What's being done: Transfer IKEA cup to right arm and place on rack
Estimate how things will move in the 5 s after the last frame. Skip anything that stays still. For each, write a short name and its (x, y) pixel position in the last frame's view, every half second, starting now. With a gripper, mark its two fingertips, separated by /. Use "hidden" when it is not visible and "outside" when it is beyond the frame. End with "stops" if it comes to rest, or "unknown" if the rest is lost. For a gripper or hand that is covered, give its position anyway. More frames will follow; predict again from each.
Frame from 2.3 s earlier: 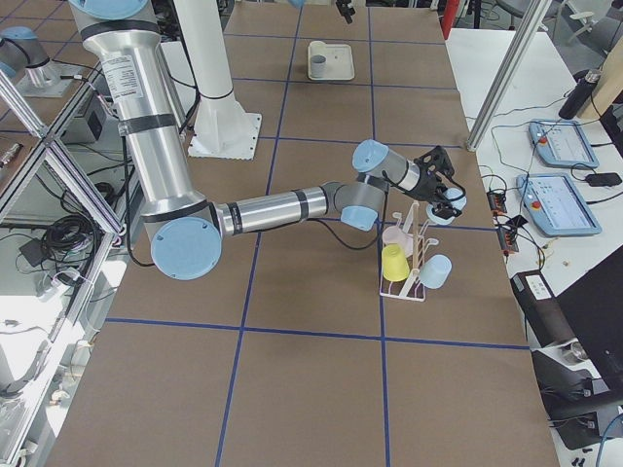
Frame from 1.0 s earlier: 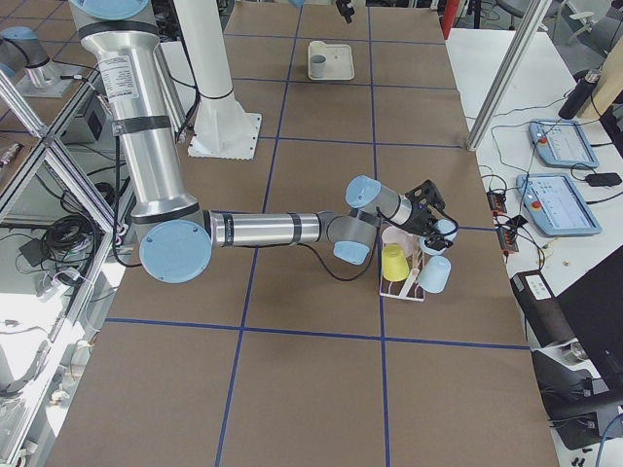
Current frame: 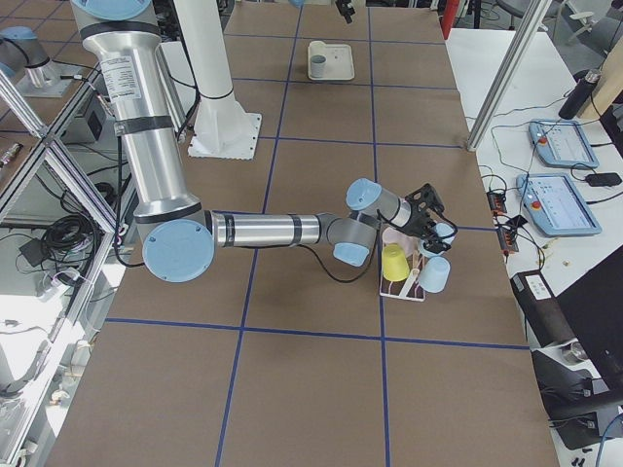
robot's left gripper: (350, 21)/(353, 13) (350, 21)/(353, 13) (350, 21)/(353, 13) (350, 17)/(352, 10) (354, 2)/(352, 2) outside/(340, 7) (333, 12)/(329, 21) (326, 24)/(320, 32) (325, 33)/(319, 40) (325, 40)/(320, 46) (322, 43)/(319, 47)
robot's right gripper: (440, 230)/(448, 248) (440, 230)/(449, 248) (437, 224)/(449, 247) (439, 208)/(452, 233) (427, 180)/(440, 206) (407, 144)/(416, 172) (399, 133)/(405, 161) stops

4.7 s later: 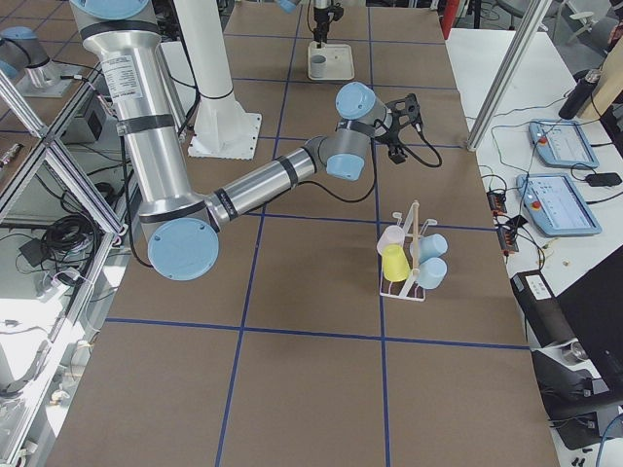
cream white cup: (317, 52) (317, 52) (317, 52) (317, 41) (330, 34) (354, 30) (378, 26) (385, 26) (385, 26) (383, 24) (385, 20)
robot's left gripper: (324, 41)/(319, 47) (321, 43)/(318, 46) (319, 42)/(318, 44) (316, 36)/(316, 36) (331, 15)/(330, 15) (362, 5)/(362, 5) (377, 15)/(378, 15) (381, 25)/(381, 25) (376, 28)/(376, 27) stops
robot's right gripper: (398, 129)/(404, 156) (397, 128)/(404, 156) (397, 128)/(404, 156) (397, 127)/(403, 155) (396, 125)/(403, 153) (393, 117)/(398, 145) (391, 108)/(394, 136) (392, 89)/(392, 118) (394, 65)/(390, 95) (385, 53)/(381, 82) (380, 40)/(376, 70)

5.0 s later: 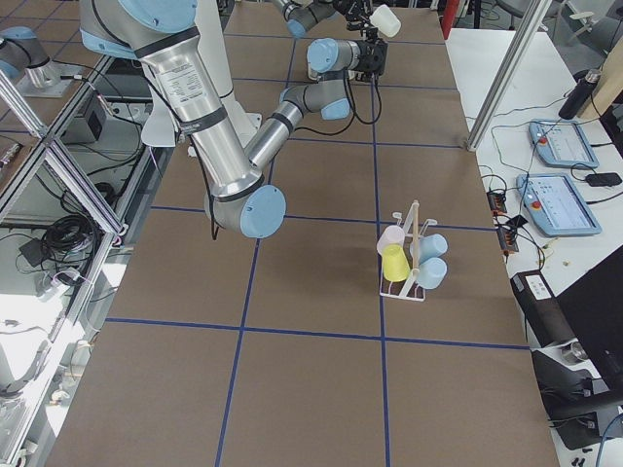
cream white cup: (386, 20) (385, 23) (385, 25) (380, 31) (378, 34) (375, 37) (375, 37) (375, 37) (378, 37) (383, 37) (392, 46)
robot's left gripper: (375, 27)/(376, 26) (375, 32)/(375, 32) (374, 33)/(374, 32) (368, 38)/(369, 37) (365, 41)/(365, 40) (362, 42)/(363, 42) (361, 43)/(362, 42) (362, 42)/(362, 42) (359, 45)/(363, 40) (351, 50)/(366, 28) (351, 50)/(365, 26)
robot's right gripper: (380, 40)/(376, 70) (378, 31)/(374, 60) (380, 35)/(375, 62) (380, 27)/(374, 54) (380, 25)/(374, 53) (380, 26)/(375, 53) (381, 26)/(376, 54) (382, 27)/(376, 53) (382, 28)/(378, 48) (385, 27)/(380, 48) (403, 30)/(398, 52)

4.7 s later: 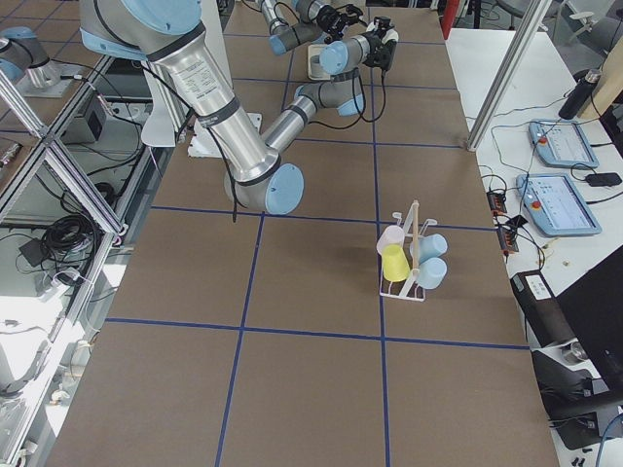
cream white cup: (385, 37) (399, 54) (403, 89) (405, 128) (407, 167) (400, 179) (393, 191) (390, 198) (390, 198) (395, 199) (400, 201)
robot's left gripper: (350, 49)/(366, 25) (351, 54)/(363, 30) (346, 52)/(354, 33) (345, 47)/(351, 33) stops
robot's right gripper: (392, 27)/(388, 47) (408, 42)/(405, 64) (420, 78)/(419, 101) (420, 118)/(422, 139) (413, 158)/(418, 176) (402, 176)/(406, 193) (400, 189)/(403, 204) (397, 189)/(400, 203) (397, 190)/(401, 204) (402, 191)/(407, 204) (408, 192)/(412, 205)

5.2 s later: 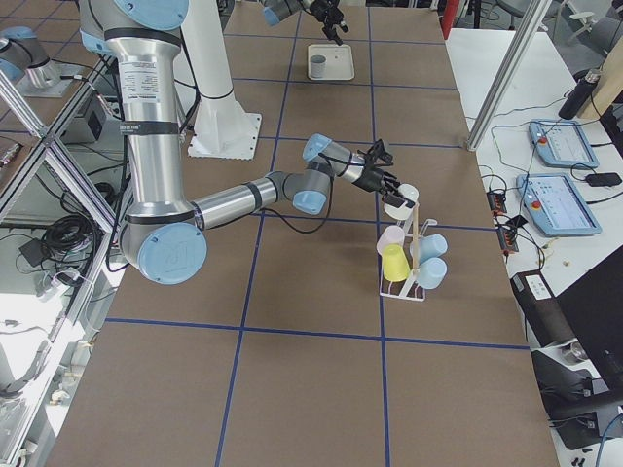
cream white cup: (401, 201) (400, 204) (396, 206) (396, 210) (395, 213) (394, 215) (395, 217) stops
robot's left gripper: (342, 43)/(347, 31) (342, 43)/(347, 31) (342, 43)/(347, 31) (342, 43)/(347, 32) (342, 43)/(347, 31) (342, 43)/(347, 31) (342, 43)/(347, 32) (341, 43)/(346, 34) (336, 34)/(338, 32) (325, 31)/(324, 35) (321, 41)/(318, 48)
robot's right gripper: (409, 193)/(413, 206) (406, 195)/(411, 207) (404, 198)/(408, 210) (403, 202)/(407, 214) (402, 205)/(406, 218) (401, 206)/(405, 219) (396, 200)/(402, 217) (393, 183)/(401, 202) (382, 164)/(390, 186) (374, 155)/(381, 178) (373, 153)/(379, 177)

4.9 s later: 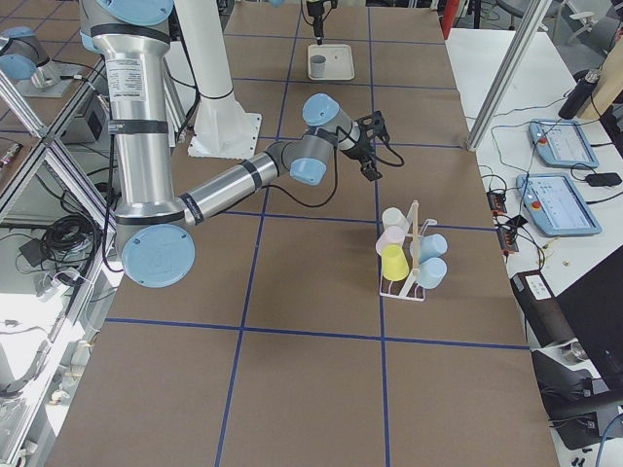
grey cup: (317, 66) (317, 66) (318, 65) (318, 59) (331, 53) (353, 48) (375, 43) (382, 39) (378, 36) (374, 34) (368, 36)
robot's left gripper: (322, 37)/(320, 43) (318, 50)/(316, 58) (317, 54)/(316, 59) (317, 53)/(317, 53) (331, 37)/(331, 37) (362, 28)/(362, 28) (375, 34)/(375, 34) (374, 39)/(374, 39) (373, 43)/(373, 42) (366, 41)/(366, 40) (359, 43)/(359, 42)
robot's right gripper: (373, 153)/(379, 177) (372, 152)/(379, 176) (372, 151)/(379, 175) (372, 150)/(379, 174) (374, 141)/(380, 166) (378, 115)/(380, 141) (379, 83)/(377, 110) (376, 71)/(373, 98) (374, 64)/(370, 91) (374, 51)/(369, 79) (372, 42)/(367, 70)

